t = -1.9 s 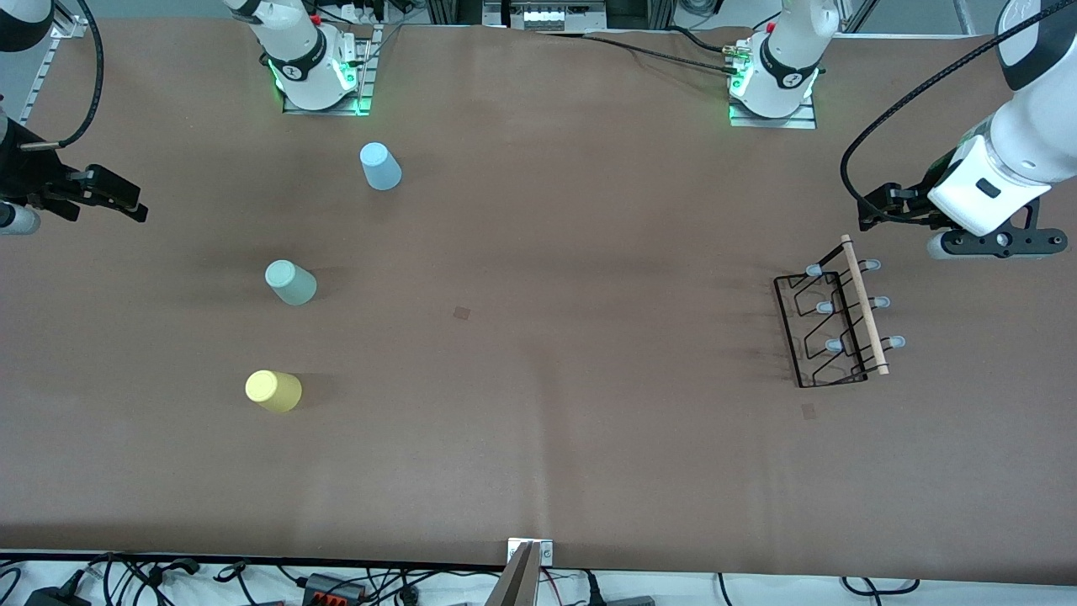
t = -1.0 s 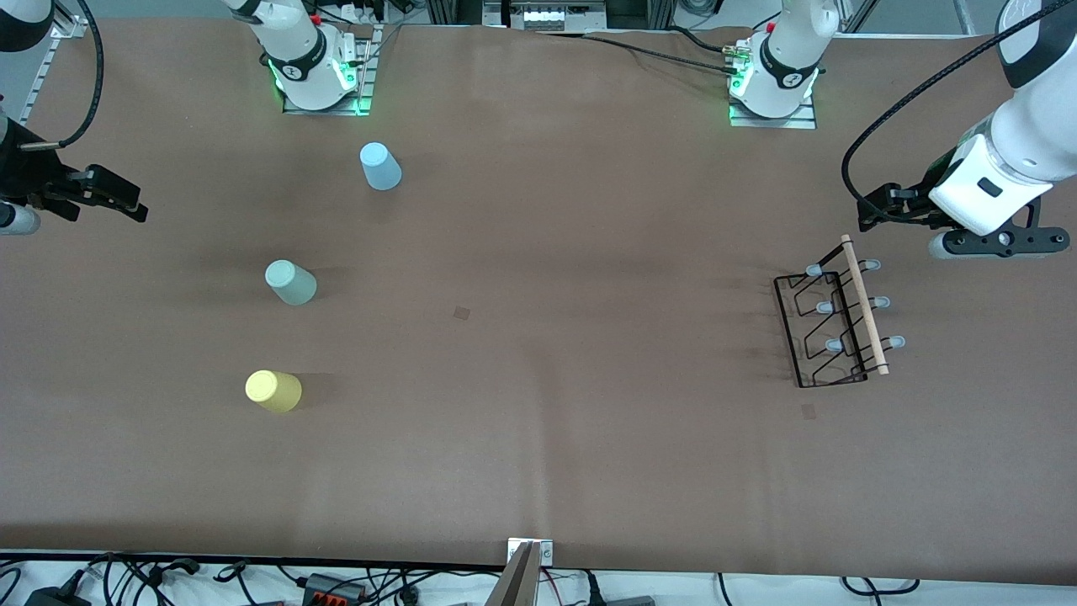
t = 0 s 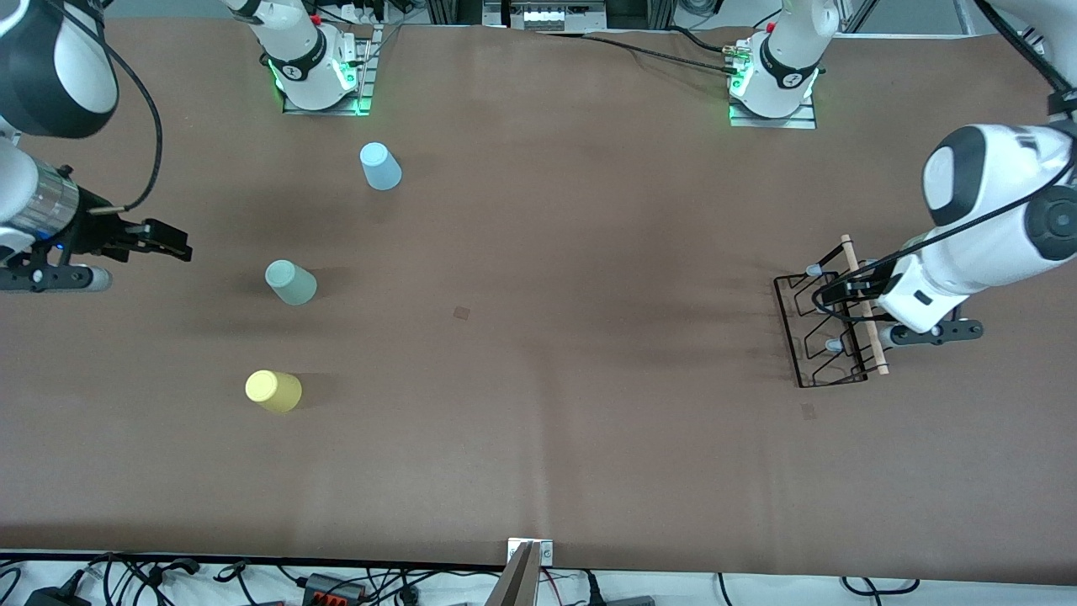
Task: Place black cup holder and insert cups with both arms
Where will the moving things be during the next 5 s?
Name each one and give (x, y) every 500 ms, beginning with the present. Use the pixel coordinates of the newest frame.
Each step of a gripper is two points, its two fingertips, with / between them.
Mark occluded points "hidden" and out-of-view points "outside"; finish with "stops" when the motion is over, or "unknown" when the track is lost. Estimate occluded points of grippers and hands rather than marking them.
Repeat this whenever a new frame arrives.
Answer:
black wire cup holder with wooden handle: (835, 318) (835, 318) (835, 318) (832, 317) (792, 305) (679, 281) (586, 261) (536, 259) (517, 253) stops
pale green cup: (291, 283) (291, 283) (291, 283) (291, 283) (291, 283) (291, 283) (291, 283) (287, 289) (266, 299) stops
robot's left gripper: (827, 300)/(879, 296) (827, 301)/(873, 299) (851, 305)/(877, 304) (859, 306)/(867, 306) (823, 293)/(832, 293) (693, 255)/(702, 257) (578, 226)/(587, 227) (526, 230)/(535, 230) (505, 225)/(513, 226) (500, 221)/(508, 222) (507, 230)/(515, 231)
robot's right gripper: (127, 256)/(186, 255) (169, 264)/(225, 260) (201, 273)/(252, 270) (227, 268)/(274, 267) (245, 275)/(290, 275) (257, 276)/(301, 277) (260, 275)/(303, 276) (263, 281)/(293, 282) (236, 290)/(270, 291) (243, 291)/(276, 291) (247, 291)/(280, 291)

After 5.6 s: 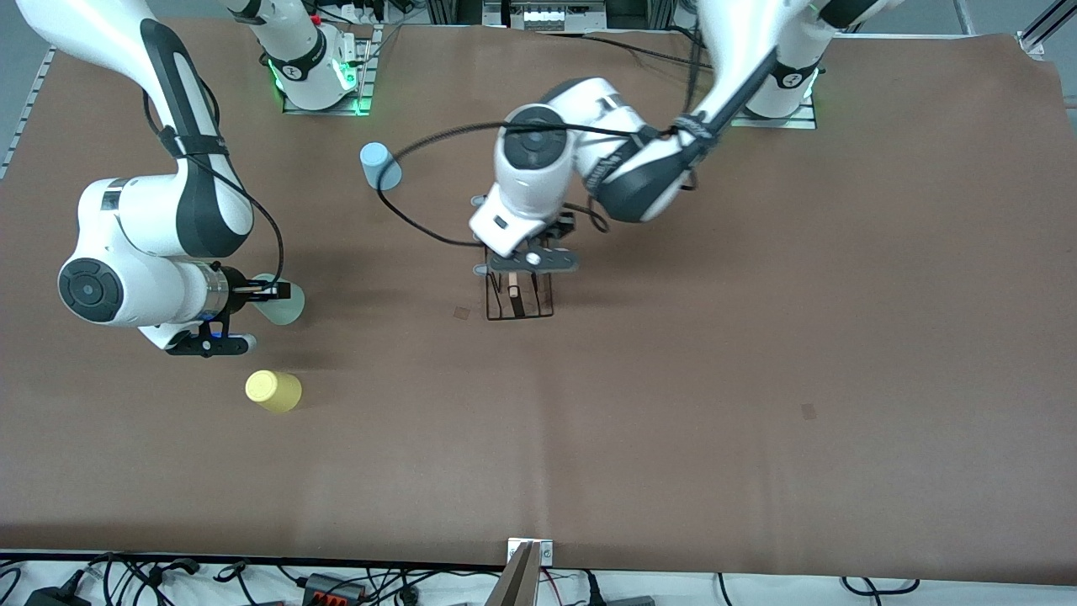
pale green cup: (278, 298) (306, 282) (382, 246) (438, 221) (459, 217) (480, 212) (479, 211) (478, 206) (480, 211) stops
robot's left gripper: (516, 241)/(539, 241) (644, 261)/(678, 253) (730, 251)/(793, 236) (780, 258)/(846, 251) (773, 234)/(842, 232) (721, 190)/(788, 194) (698, 178)/(763, 185) (687, 191)/(752, 197) (723, 213)/(789, 212) (768, 238)/(834, 234) (846, 266)/(912, 263)
robot's right gripper: (251, 291)/(284, 291) (275, 275)/(309, 275) (362, 239)/(397, 234) (416, 211)/(450, 205) (448, 204)/(482, 197) (450, 201)/(483, 193) (448, 197)/(482, 190) (448, 190)/(481, 183) (449, 194)/(482, 187) (456, 203)/(488, 197) (453, 207)/(494, 201)

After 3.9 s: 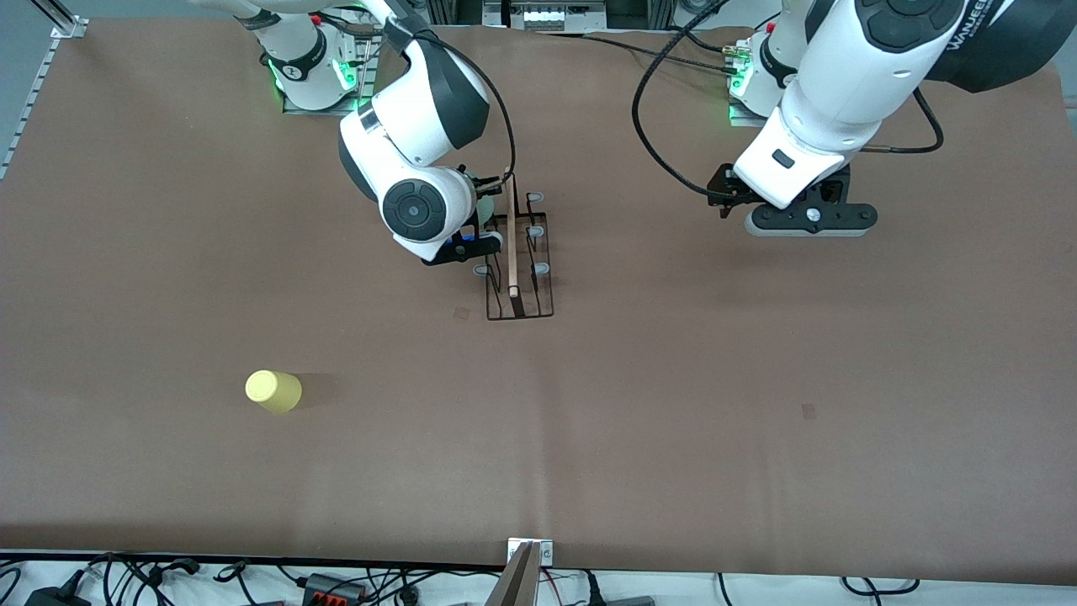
yellow cup: (274, 391) (274, 391) (274, 391) (274, 391) (274, 391) (274, 391) (274, 391) (274, 391) (278, 389) (362, 356) (438, 322)
robot's left gripper: (724, 212)/(790, 212) (747, 227)/(813, 224) (845, 267)/(912, 265) (841, 256)/(904, 254) (850, 230)/(916, 229) (843, 215)/(911, 219) stops
robot's right gripper: (448, 193)/(482, 186) (455, 201)/(487, 194) (455, 206)/(491, 200) (406, 232)/(458, 233) (297, 312)/(348, 324) (228, 366)/(277, 374) (230, 378)/(279, 383) (242, 383)/(288, 387) (252, 384)/(283, 386) (319, 374)/(353, 372) (414, 312)/(450, 310)

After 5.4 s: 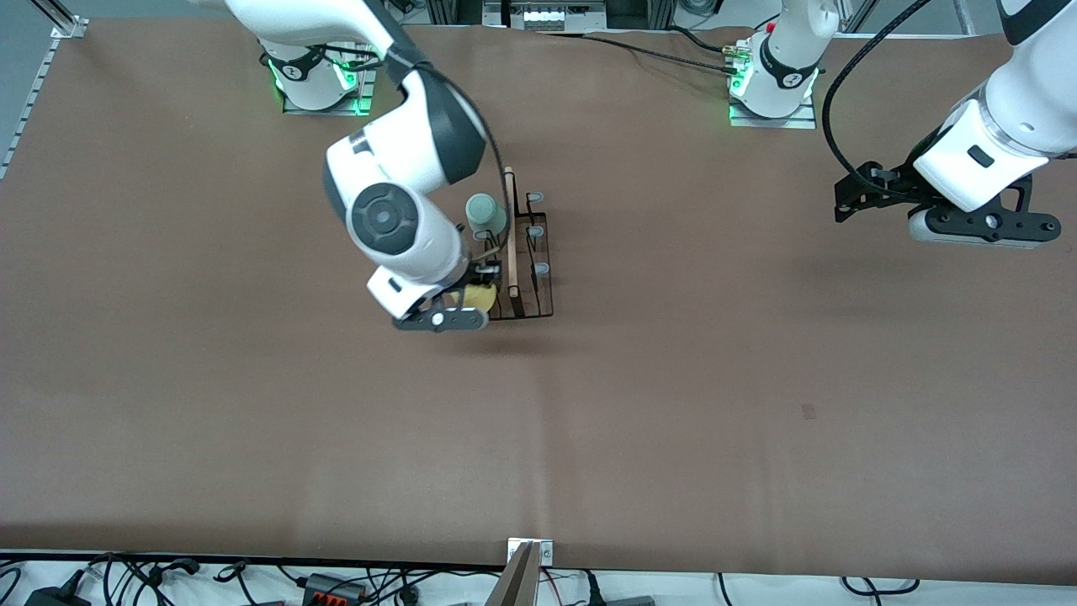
robot's left gripper: (839, 216)/(906, 221) (839, 216)/(906, 221) (839, 216)/(906, 221) (839, 216)/(906, 221) (838, 216)/(906, 221) (838, 216)/(905, 221) (838, 216)/(905, 221) (838, 216)/(906, 221) (838, 216)/(906, 221) (856, 221)/(928, 223) (860, 221)/(932, 223)
robot's right gripper: (450, 283)/(487, 282) (459, 275)/(494, 275) (461, 273)/(495, 274) (456, 274)/(500, 274) (440, 275)/(493, 277) (359, 293)/(418, 299) (285, 308)/(343, 319) (186, 316)/(244, 331) (65, 304)/(125, 313) (68, 271)/(132, 277) (84, 244)/(146, 247)

